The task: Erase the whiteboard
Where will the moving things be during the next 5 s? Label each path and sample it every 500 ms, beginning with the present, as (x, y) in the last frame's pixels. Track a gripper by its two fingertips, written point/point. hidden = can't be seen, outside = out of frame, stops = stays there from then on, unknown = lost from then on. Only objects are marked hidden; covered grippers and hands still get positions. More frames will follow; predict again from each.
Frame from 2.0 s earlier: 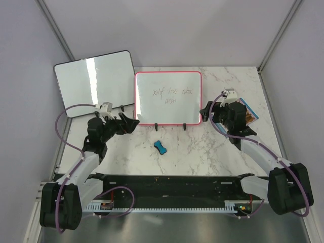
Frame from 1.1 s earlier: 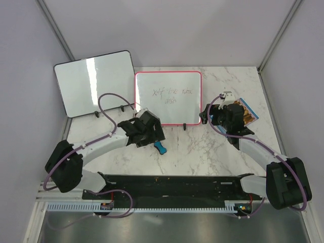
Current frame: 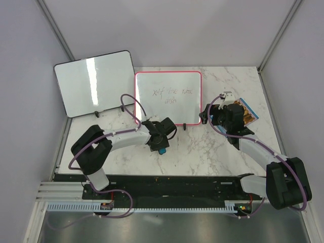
robot's left gripper: (157, 149)/(165, 146) (160, 148)/(164, 146) (162, 146)/(162, 146) (152, 127)/(152, 127) (140, 120)/(140, 120) (139, 119)/(139, 119) (140, 120)/(140, 120) (140, 117)/(140, 117) (141, 111)/(141, 111) (144, 109)/(144, 109) (156, 95)/(156, 95)
robot's right gripper: (200, 114)/(215, 113) (200, 114)/(215, 113) (200, 114)/(215, 114) (206, 108)/(219, 110) (204, 82)/(214, 84) (199, 79)/(206, 81) (193, 74)/(197, 74) (193, 78)/(195, 78) (195, 83)/(198, 83) (199, 87)/(200, 86) (200, 89)/(201, 88)

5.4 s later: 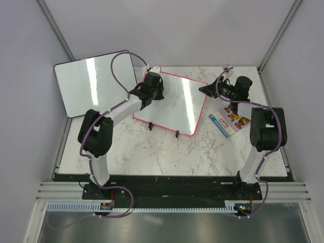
blue bone-shaped eraser: hidden hidden hidden hidden hidden (162, 94) (155, 83) hidden (178, 94) (163, 90) (164, 90)
robot's left gripper: (161, 93)/(161, 93) (184, 103)/(184, 103) (168, 97)/(168, 97) (158, 97)/(159, 97) (182, 110)/(182, 110) (168, 98)/(168, 98) (152, 80)/(152, 80) (172, 88)/(172, 88) (183, 94)/(183, 94) (157, 90)/(158, 90) (161, 91)/(161, 91)
robot's right gripper: (200, 89)/(202, 89) (200, 90)/(202, 89) (199, 90)/(202, 89) (199, 90)/(201, 89) (201, 93)/(203, 92) stops

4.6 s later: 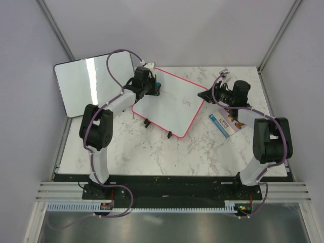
blue bone-shaped eraser: (157, 89) (166, 91) (193, 99) (184, 99) (179, 98) hidden (166, 100) (154, 91) (157, 86) (167, 84) (175, 87)
robot's left gripper: (157, 90)/(157, 90) (166, 92)/(166, 92) (198, 103)/(198, 103) (188, 101)/(188, 101) (178, 100)/(178, 100) (197, 110)/(197, 110) (166, 101)/(166, 101) (153, 92)/(153, 92) (154, 88)/(154, 88) (168, 85)/(168, 85) (177, 89)/(177, 89)

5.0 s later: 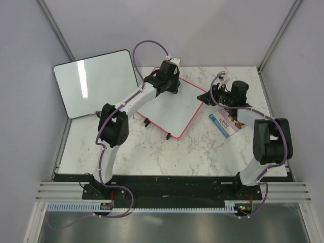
blue bone-shaped eraser: (176, 87) (163, 86) (164, 87) (194, 100) (186, 114) (157, 118) (135, 124) hidden (125, 130) stops
robot's left gripper: (177, 89)/(177, 89) (162, 87)/(162, 87) (165, 89)/(165, 89) (195, 104)/(195, 104) (185, 116)/(185, 116) (156, 118)/(156, 118) (123, 125)/(133, 122) (120, 135)/(135, 130) (123, 132)/(138, 128) (126, 126)/(140, 122) (133, 122)/(133, 122)

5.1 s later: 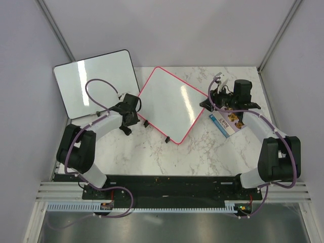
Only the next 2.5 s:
robot's left gripper: (134, 122)/(134, 122) (142, 119)/(142, 119) (147, 123)/(147, 123) (162, 131)/(162, 131) (164, 135)/(164, 135) (156, 140)/(170, 138)
robot's right gripper: (201, 104)/(206, 100) (201, 103)/(209, 97) (202, 100)/(213, 93) (207, 97)/(220, 91) (209, 93)/(224, 88) (210, 96)/(226, 92)

